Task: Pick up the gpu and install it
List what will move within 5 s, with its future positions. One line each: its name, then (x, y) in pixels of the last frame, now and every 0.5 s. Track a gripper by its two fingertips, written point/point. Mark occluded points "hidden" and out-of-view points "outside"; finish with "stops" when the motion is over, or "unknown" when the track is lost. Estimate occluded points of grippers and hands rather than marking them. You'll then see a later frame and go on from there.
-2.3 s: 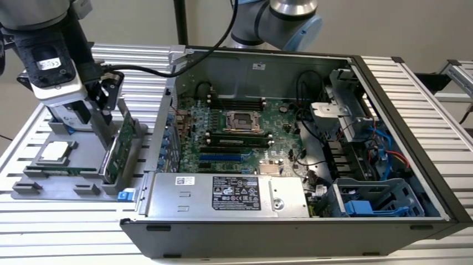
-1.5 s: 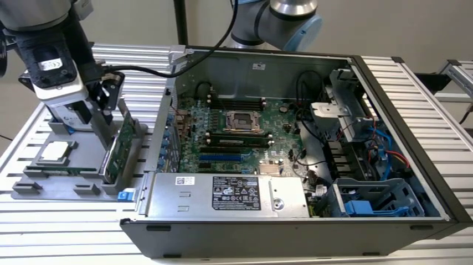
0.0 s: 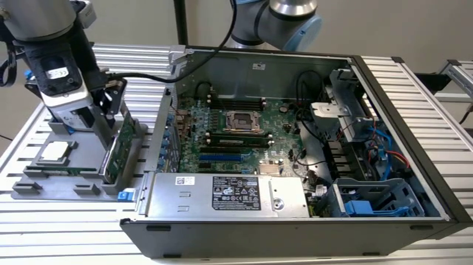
gripper: (124, 123)/(74, 121) (125, 126)/(75, 123) (126, 128)/(77, 126) (127, 131)/(78, 128) (128, 133)/(80, 131) (128, 135)/(80, 133) (129, 138)/(82, 136) (130, 140)/(83, 138) (131, 142)/(85, 140) (132, 143)/(87, 141) (133, 145)/(89, 143)

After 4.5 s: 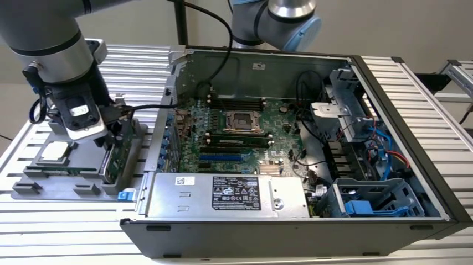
gripper: (132, 143)/(87, 141) (133, 145)/(89, 143) (134, 147)/(90, 145) (135, 149)/(91, 147) (135, 149)/(91, 148) (135, 149)/(91, 148) (115, 152)/(115, 152) stops

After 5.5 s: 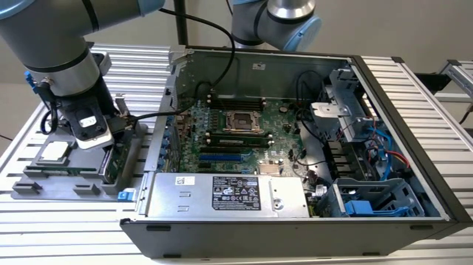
green graphics card: (119, 147) (119, 147) (117, 146) (116, 145) (115, 143) (115, 142) (115, 142) (115, 142) (114, 141) (113, 139) (112, 138)
gripper: (116, 152)/(116, 152) (115, 152)/(115, 152) (114, 149)/(114, 149) (113, 147)/(113, 147) (112, 146)/(112, 146) (112, 145)/(112, 145) (112, 145)/(112, 145) (112, 145)/(112, 145) (111, 144)/(111, 144) (110, 142)/(110, 142) (110, 140)/(110, 140)

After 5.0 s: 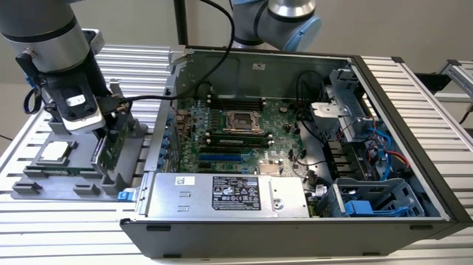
green graphics card: (112, 138) (111, 136) (110, 134) (109, 132) (109, 132) (109, 131) (107, 130) (107, 127) (106, 125) (104, 123) (103, 121)
gripper: (110, 140)/(110, 140) (109, 139)/(109, 139) (108, 137)/(108, 137) (107, 135)/(107, 135) (106, 134)/(106, 134) (106, 134)/(106, 134) (105, 132)/(105, 132) (104, 130)/(104, 130) (103, 128)/(103, 128) (102, 126)/(102, 126) (101, 124)/(101, 124)

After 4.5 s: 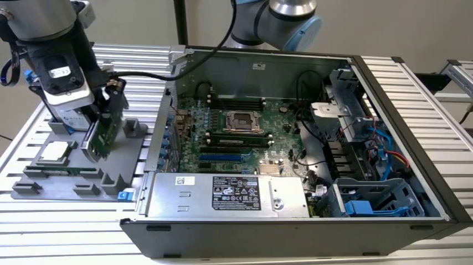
green graphics card: (104, 123) (103, 121) (102, 119) (101, 116) (100, 114) (98, 111) (97, 108) (96, 105) (95, 102) (93, 99) (92, 95)
gripper: (102, 126)/(102, 126) (101, 124)/(101, 124) (100, 121)/(100, 121) (99, 119)/(99, 119) (97, 116)/(97, 116) (96, 114)/(96, 114) (94, 111)/(94, 111) (93, 108)/(93, 108) (91, 105)/(91, 105) (90, 101)/(90, 101) (88, 98)/(88, 98)

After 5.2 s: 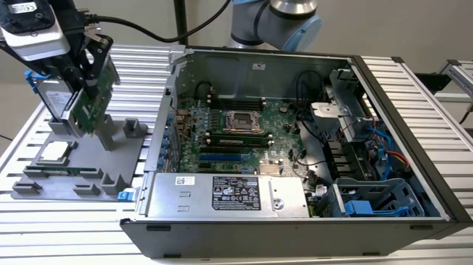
green graphics card: (91, 94) (89, 91) (87, 88) (86, 86) (84, 83) (82, 80) (81, 77) (81, 77) (85, 76) (92, 76) (99, 76)
gripper: (87, 97)/(87, 97) (85, 93)/(85, 93) (84, 89)/(84, 89) (82, 86)/(82, 86) (80, 83)/(80, 83) (79, 79)/(79, 79) (77, 76)/(77, 76) (77, 75)/(77, 75) (81, 75)/(81, 75) (89, 76)/(89, 76) (96, 76)/(96, 76)

